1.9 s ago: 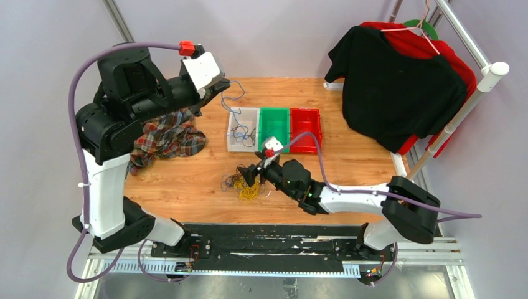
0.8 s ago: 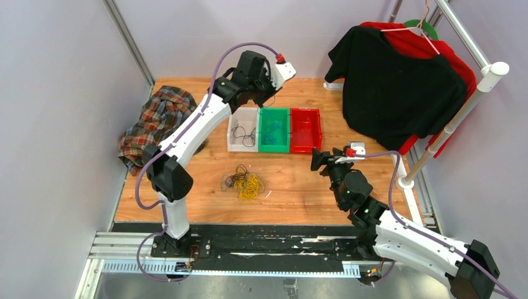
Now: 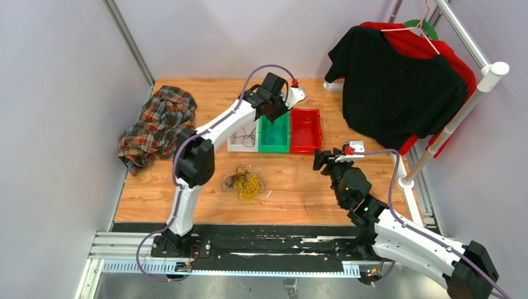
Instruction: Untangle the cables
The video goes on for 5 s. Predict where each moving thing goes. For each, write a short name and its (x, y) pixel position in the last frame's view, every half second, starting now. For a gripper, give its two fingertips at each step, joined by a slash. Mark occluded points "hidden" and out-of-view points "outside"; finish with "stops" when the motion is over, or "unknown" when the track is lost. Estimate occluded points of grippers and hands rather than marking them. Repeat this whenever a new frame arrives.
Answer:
blue cable: (236, 182) (236, 182) (236, 182) (236, 182) (236, 182) (236, 182) (236, 170) (238, 156) (239, 146) (237, 137) (230, 130)
robot's left gripper: (277, 115)/(277, 115) (271, 112)/(279, 126) (254, 115)/(264, 137) (223, 162)/(231, 179) (221, 169)/(229, 175) (226, 177)/(226, 177) (228, 148)/(228, 148) (236, 142)/(236, 142) (236, 134)/(236, 134) (233, 123)/(233, 123) (225, 109)/(225, 109)
robot's right gripper: (317, 147)/(333, 147) (316, 146)/(332, 145) (312, 144)/(329, 142) (304, 148)/(318, 145) (302, 148)/(315, 145) (302, 147)/(314, 144) (278, 147)/(296, 139) (238, 159)/(253, 144) (233, 159)/(246, 146) (233, 159)/(245, 148) (232, 163)/(244, 154)

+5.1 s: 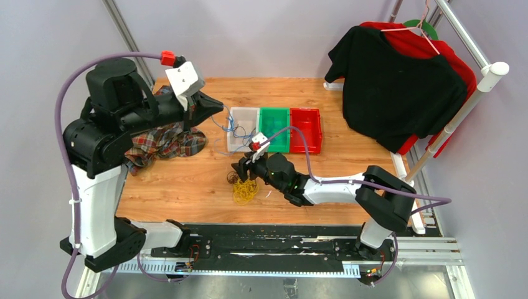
blue cable: (229, 129) (237, 114) (244, 100) (253, 91) (268, 109) (273, 126) (274, 131) stops
robot's left gripper: (224, 107)/(224, 107) (203, 74)/(203, 74) (187, 39)/(187, 39) (237, 58)/(237, 58) (264, 85)/(264, 85) (269, 104)/(269, 104) (272, 111)/(276, 120) (251, 103)/(261, 123) (235, 157)/(241, 174) (233, 162)/(241, 170) (237, 164)/(244, 171)
robot's right gripper: (232, 164)/(243, 155) (239, 174)/(250, 166) (250, 180)/(262, 173) (267, 155)/(287, 148) (306, 138)/(327, 138) (314, 139)/(335, 140) (318, 138)/(340, 139) (312, 135)/(333, 134) (309, 138)/(329, 137) (308, 140)/(325, 138) (307, 140)/(322, 139)

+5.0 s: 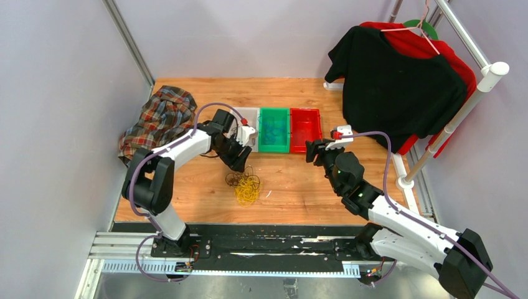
robot's left gripper: (237, 163)/(244, 171) (238, 166)/(242, 171) (236, 168)/(242, 178) (234, 168)/(239, 179) (238, 168)/(242, 175) (240, 173)/(240, 173) (243, 154)/(243, 154) (241, 128)/(241, 128) (228, 161)/(233, 170) (230, 174)/(234, 182) (233, 173)/(233, 173)
robot's right gripper: (307, 140)/(322, 138) (309, 140)/(322, 138) (308, 140)/(322, 138) (308, 140)/(321, 139) (308, 141)/(320, 140) (308, 141)/(319, 140) (307, 141)/(319, 140) (276, 151)/(292, 143) (269, 151)/(286, 142) (273, 150)/(289, 142) (275, 149)/(289, 143)

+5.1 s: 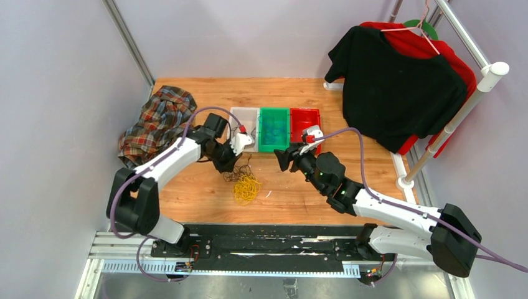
dark brown cable: (239, 170) (238, 165) (238, 159) (237, 154) (241, 147) (228, 138) (222, 144) (230, 138) (219, 120) (207, 102) (197, 94)
yellow cable: (246, 189) (242, 186) (239, 183) (235, 180) (249, 188) (236, 184) (229, 177) (242, 187) (245, 189) (248, 190) (252, 191)
robot's left gripper: (233, 170)/(233, 170) (234, 151)/(234, 151) (236, 149)/(236, 149) (237, 147)/(237, 147) (234, 129)/(234, 129) (224, 101)/(224, 101) (220, 95)/(220, 95) (217, 91)/(217, 91) (205, 69)/(205, 69) outside outside
robot's right gripper: (275, 149)/(289, 143) (258, 157)/(274, 146) (237, 152)/(253, 139) (232, 151)/(248, 140) (247, 163)/(261, 156) (261, 169)/(277, 162) (234, 166)/(250, 149) (221, 168)/(233, 155) (241, 175)/(246, 171) (250, 182)/(260, 178) (252, 185)/(267, 180)

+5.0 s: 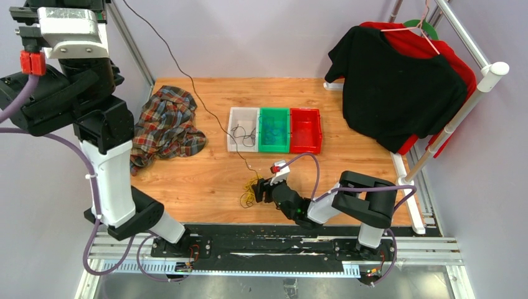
dark brown cable: (198, 93) (191, 108) (183, 124) (209, 141) (215, 168) (219, 186) (221, 184) (228, 174) (229, 175) (229, 162) (229, 159)
yellow cable: (252, 191) (255, 192) (259, 192) (261, 193) (260, 190) (261, 189) (262, 188) (257, 188) (240, 190) (241, 180) (239, 195)
robot's left gripper: outside outside (123, 37)/(123, 37) (191, 90)/(191, 90) (212, 161)/(214, 175) (230, 178)/(228, 195) (226, 187)/(226, 189) (230, 160)/(230, 160) (223, 149)/(223, 149) (221, 128)/(221, 128) (220, 128)/(220, 128)
robot's right gripper: (252, 185)/(266, 180) (257, 184)/(272, 179) (243, 161)/(249, 157) (245, 167)/(255, 160) (254, 167)/(263, 162) (266, 165)/(275, 160) (270, 162)/(278, 158) (256, 171)/(270, 160) (238, 171)/(252, 158) (230, 181)/(246, 166) (217, 168)/(233, 155)

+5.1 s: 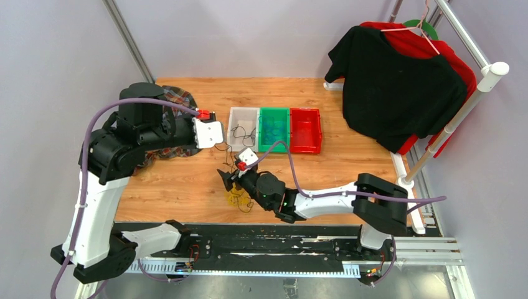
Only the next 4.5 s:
dark brown cable: (229, 159) (224, 141) (233, 129) (244, 115) (254, 105) (250, 115) (247, 124) (244, 133) stops
yellow cable: (238, 197) (242, 191) (246, 192) (249, 192) stops
robot's left gripper: (220, 128)/(220, 128) (206, 113)/(206, 113) (193, 69)/(193, 69) (235, 58)/(235, 58) (236, 56)/(236, 56) (232, 78)/(232, 78) (225, 99)/(225, 99) (229, 110)/(229, 110) (237, 118)/(237, 118) (226, 121)/(226, 121)
robot's right gripper: (218, 168)/(233, 156) (232, 171)/(243, 164) (253, 179)/(268, 172) (266, 152)/(286, 146) (287, 142)/(306, 138) (290, 144)/(308, 142) (292, 148)/(309, 145) (296, 145)/(313, 143) (303, 144)/(320, 143) (304, 144)/(321, 142)

